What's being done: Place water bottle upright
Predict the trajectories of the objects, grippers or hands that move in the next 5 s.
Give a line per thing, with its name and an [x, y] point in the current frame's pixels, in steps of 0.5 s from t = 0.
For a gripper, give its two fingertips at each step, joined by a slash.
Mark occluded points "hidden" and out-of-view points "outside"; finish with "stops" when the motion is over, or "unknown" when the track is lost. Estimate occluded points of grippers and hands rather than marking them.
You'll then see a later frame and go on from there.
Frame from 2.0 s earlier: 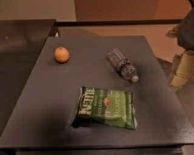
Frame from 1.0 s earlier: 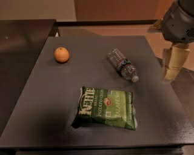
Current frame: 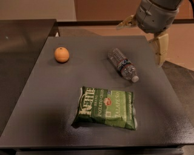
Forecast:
clear plastic water bottle: [123, 64] [123, 64] [123, 64] [123, 64] [123, 64] [122, 64] [121, 64] [118, 61] [112, 54] [105, 47] [99, 41]
robot gripper with beige fingers: [117, 28]/[159, 66] [116, 36]/[162, 67] [114, 46]/[164, 68] [111, 56]/[162, 68] [106, 65]/[155, 67] [109, 69]/[144, 69] [112, 73]/[134, 71] [111, 70]/[128, 71] [103, 62]/[121, 64] [94, 53]/[111, 58] [85, 46]/[100, 55]

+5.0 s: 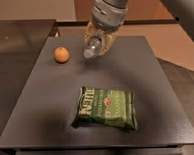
clear plastic water bottle: [99, 41] [99, 40] [100, 39] [101, 37] [102, 34] [105, 33] [111, 35] [114, 38] [116, 42] [116, 44] [117, 45]
robot gripper with beige fingers: [85, 46]/[100, 55] [85, 37]/[96, 50] [88, 31]/[93, 45] [92, 28]/[95, 40] [96, 24]/[96, 34] [102, 23]/[100, 31] [109, 24]/[107, 32] [113, 28]/[110, 35] [115, 31]/[113, 38] [116, 33]/[113, 40] [117, 34]/[114, 42]

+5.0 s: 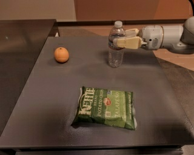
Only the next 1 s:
robot gripper with beige fingers: [117, 34]/[114, 42] [118, 32]/[117, 48] [119, 31]/[120, 53]

